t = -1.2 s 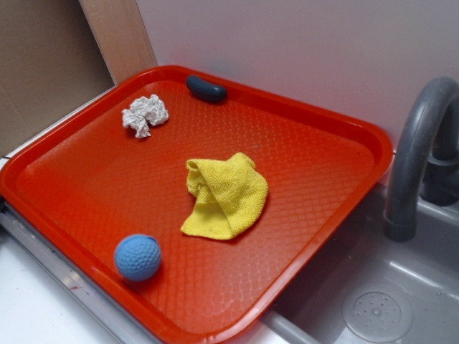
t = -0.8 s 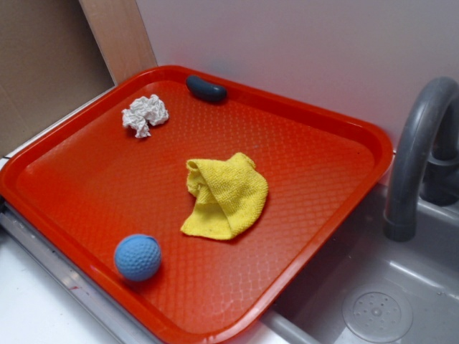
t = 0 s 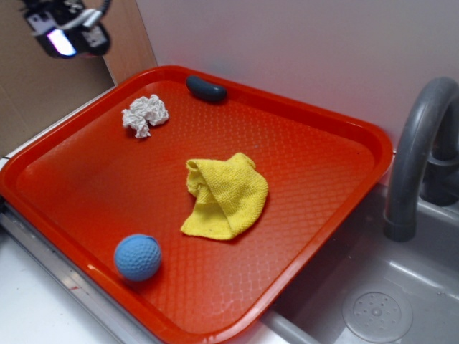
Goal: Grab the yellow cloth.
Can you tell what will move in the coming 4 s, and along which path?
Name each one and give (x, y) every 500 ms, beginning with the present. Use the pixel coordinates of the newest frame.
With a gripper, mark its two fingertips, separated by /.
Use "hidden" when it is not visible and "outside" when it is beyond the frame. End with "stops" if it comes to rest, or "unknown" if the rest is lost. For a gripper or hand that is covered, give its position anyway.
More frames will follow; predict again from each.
yellow cloth: (225, 196) (225, 196) (226, 197) (207, 178) (176, 146) (144, 114) (106, 84) (67, 55) (43, 37)
robot's right gripper: (75, 57)/(102, 55) (153, 112)/(181, 115) (196, 164)/(229, 181) (231, 188)/(267, 210) (217, 191)/(242, 208) (171, 108)/(185, 113) (90, 22)/(102, 22) (67, 7)/(78, 5) (50, 9)/(61, 8)

